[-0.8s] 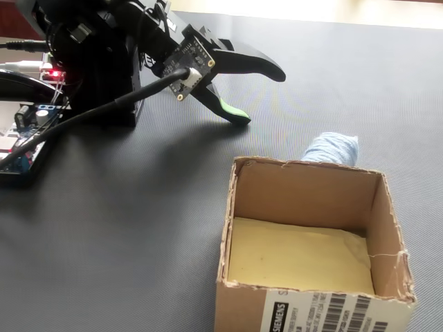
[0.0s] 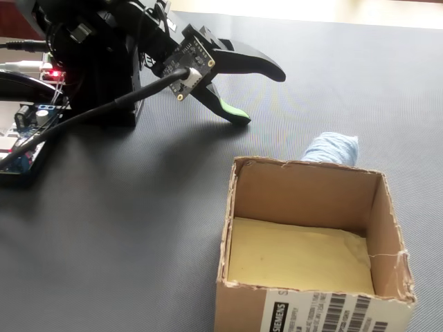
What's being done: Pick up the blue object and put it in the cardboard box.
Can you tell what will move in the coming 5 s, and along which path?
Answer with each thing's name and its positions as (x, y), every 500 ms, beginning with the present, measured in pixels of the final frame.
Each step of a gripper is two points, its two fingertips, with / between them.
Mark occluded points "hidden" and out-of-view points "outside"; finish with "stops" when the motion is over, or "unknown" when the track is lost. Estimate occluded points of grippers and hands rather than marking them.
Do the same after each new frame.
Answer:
black robot gripper: (249, 122)/(284, 79) (249, 122)/(284, 79) (249, 122)/(284, 79) (249, 122)/(284, 79) (250, 118)/(284, 78) (250, 117)/(284, 82) (257, 125)/(291, 96) (279, 127)/(317, 102) (298, 140)/(346, 126) (306, 164)/(355, 159) (313, 172)/(355, 170)

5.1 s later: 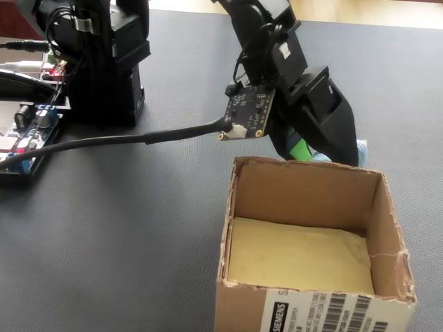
light blue yarn spool: (336, 165) (341, 156) (350, 122) (319, 170) (299, 227) (295, 268) (292, 263) (290, 259) stops
black robot gripper: (315, 173)/(354, 172) (315, 160)/(356, 160) (320, 131)/(363, 119) (297, 173)/(328, 173) (292, 193)/(319, 184) (300, 177)/(332, 142) (287, 155)/(318, 117) (273, 133)/(305, 92) (258, 122)/(292, 82) (248, 125)/(284, 89) (248, 125)/(284, 89)

